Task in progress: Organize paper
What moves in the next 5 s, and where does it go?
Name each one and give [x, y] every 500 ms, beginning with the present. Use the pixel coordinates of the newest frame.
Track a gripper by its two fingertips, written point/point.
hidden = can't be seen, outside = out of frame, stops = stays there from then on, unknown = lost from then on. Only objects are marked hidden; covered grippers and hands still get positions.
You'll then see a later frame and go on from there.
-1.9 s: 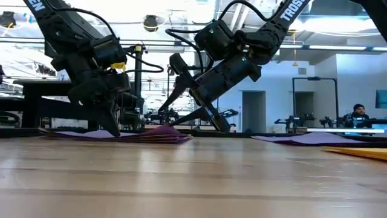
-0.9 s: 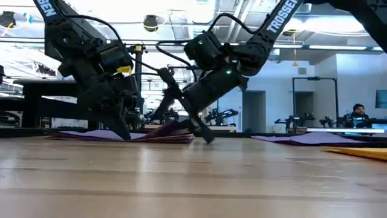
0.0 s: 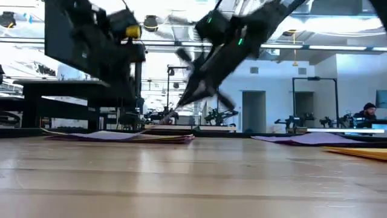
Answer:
purple paper sheet: [126, 130] [249, 100] [296, 126] [300, 127] [304, 129] [307, 130] [309, 130] [311, 130] [313, 138] stops
left gripper: [131, 103]/[135, 101] [150, 69]/[154, 67] [151, 70]/[155, 67] [151, 70]/[155, 68] [151, 71]/[155, 68] [150, 72]/[154, 69] [149, 73]/[152, 70] [147, 74]/[151, 71] [137, 81]/[140, 79] [122, 116]/[126, 114] [118, 133]/[122, 131]
right gripper: [177, 106]/[178, 107] [276, 68]/[278, 68] [290, 111]/[292, 111] [293, 114]/[296, 114] [297, 116]/[299, 116] [298, 115]/[301, 115] [299, 112]/[303, 112] [299, 110]/[304, 108] [244, 85]/[250, 91] [187, 102]/[198, 111] [176, 124]/[186, 134]

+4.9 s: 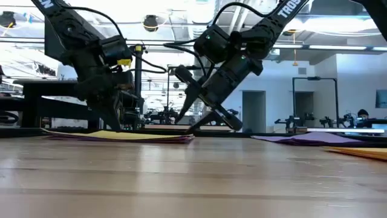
yellow paper sheet: [118, 136] [120, 136] [121, 135] [121, 135] [122, 134] [123, 133] [125, 133] [125, 135] [147, 123] [267, 68] [376, 14]
left gripper: [117, 132]/[121, 130] [122, 138]/[125, 136] [123, 139]/[126, 137] [123, 140]/[127, 138] [123, 140]/[127, 138] [123, 140]/[127, 138] [123, 140]/[127, 138] [123, 140]/[127, 138] [127, 114]/[131, 112] [132, 67]/[136, 65] [137, 35]/[140, 32]
right gripper: [175, 123]/[185, 133] [181, 129]/[191, 139] [174, 119]/[183, 131] [173, 117]/[182, 128] [173, 111]/[182, 122] [171, 104]/[181, 115] [171, 114]/[178, 126] [170, 123]/[175, 133] [188, 101]/[191, 105] outside outside

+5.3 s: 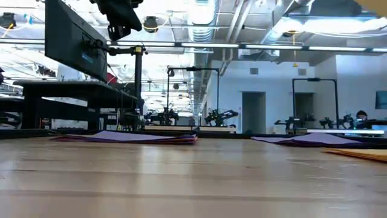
yellow paper sheet: [381, 3] hidden [372, 118] [370, 134] [370, 139] [371, 144] [369, 145] [370, 142] [371, 138] [369, 133] [362, 145]
left gripper: [138, 31]/[142, 28] [143, 33]/[146, 30] stops

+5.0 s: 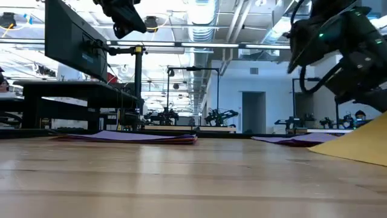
yellow paper sheet: [362, 145] [361, 125] [356, 136] [354, 159] [354, 158] [359, 149] [364, 142] [358, 157] [358, 157] [361, 156] [362, 156]
left gripper: [143, 33]/[147, 30] [143, 32]/[147, 29] [144, 31]/[148, 28] [143, 31]/[146, 28] [137, 34]/[141, 31] [134, 36]/[137, 33] stops
right gripper: outside outside outside [289, 95]/[294, 96] [291, 152]/[298, 153] [334, 160]/[341, 161] [340, 148]/[346, 149] [322, 143]/[328, 144] [368, 174]/[375, 175] [386, 169]/[386, 170] [379, 164]/[380, 165]

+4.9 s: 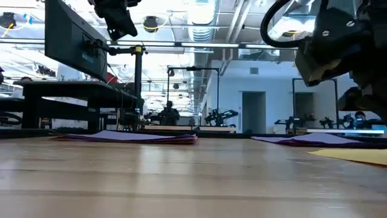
purple paper sheet: [123, 136] [123, 136] [123, 136] [123, 136] [123, 136] [123, 136] [123, 136] [123, 136] [129, 134] [123, 133] [210, 98]
left gripper: [134, 36]/[137, 33] [134, 36]/[138, 33] [135, 37]/[138, 34] [135, 38]/[138, 35] [135, 38]/[139, 35] [115, 99]/[120, 97] [114, 124]/[118, 122] [114, 140]/[117, 137] [115, 139]/[119, 137] [117, 136]/[120, 133] [142, 84]/[146, 81]
right gripper: [386, 165]/[386, 166] [345, 161]/[350, 162] [328, 159]/[334, 160] [348, 157]/[353, 158] [298, 126]/[302, 126] [184, 96]/[195, 106] [181, 113]/[192, 124] [178, 125]/[192, 134] [169, 114]/[180, 128] [164, 125]/[167, 131] [245, 69]/[248, 71]

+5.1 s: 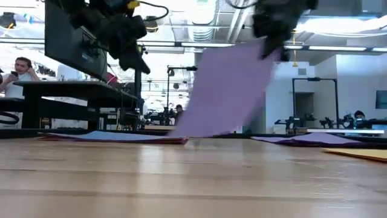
purple paper sheet: [227, 91] [254, 104] [281, 116] [308, 129] [316, 138] stops
left gripper: [147, 74]/[151, 71] [148, 73]/[151, 70] [148, 73]/[152, 70] [149, 72]/[152, 70] [145, 78]/[148, 76] [124, 109]/[129, 106] [111, 129]/[114, 126] [106, 136]/[109, 134] [107, 141]/[110, 139] stops
right gripper: [261, 58]/[264, 59] [276, 79]/[279, 80] [291, 99]/[294, 100] [306, 120]/[309, 120] [294, 99]/[299, 104] [212, 95]/[219, 105] [166, 117]/[176, 130] [169, 126]/[181, 137] [171, 128]/[184, 139] [171, 128]/[183, 138] [164, 124]/[177, 134]

